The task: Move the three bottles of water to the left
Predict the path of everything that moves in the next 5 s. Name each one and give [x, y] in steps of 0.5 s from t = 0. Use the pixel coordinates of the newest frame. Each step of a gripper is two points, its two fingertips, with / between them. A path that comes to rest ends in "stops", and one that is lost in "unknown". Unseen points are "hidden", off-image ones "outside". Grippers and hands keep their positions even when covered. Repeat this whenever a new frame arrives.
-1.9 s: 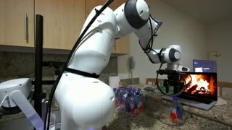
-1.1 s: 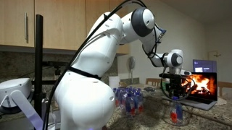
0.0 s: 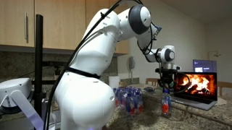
clear water bottle with blue cap: [166, 104] [159, 97] [151, 91] [154, 86] [152, 86] [149, 90] [146, 93] [144, 96] [143, 99] stops
gripper: [168, 94]/[164, 93] [153, 83]/[149, 83] [152, 82]/[148, 82] [156, 75]/[152, 76] [152, 77]/[149, 78] [149, 83]/[147, 83] [145, 85]/[143, 85] [144, 89]/[142, 89] [145, 90]/[143, 90] stops

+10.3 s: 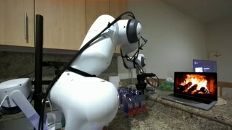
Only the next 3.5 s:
gripper: [143, 94]/[141, 95] [143, 94]/[140, 95] [143, 94]/[140, 95] [143, 95]/[138, 96] [144, 92]/[138, 93] [143, 79]/[137, 81] [147, 79]/[137, 81] [145, 100]/[131, 98]

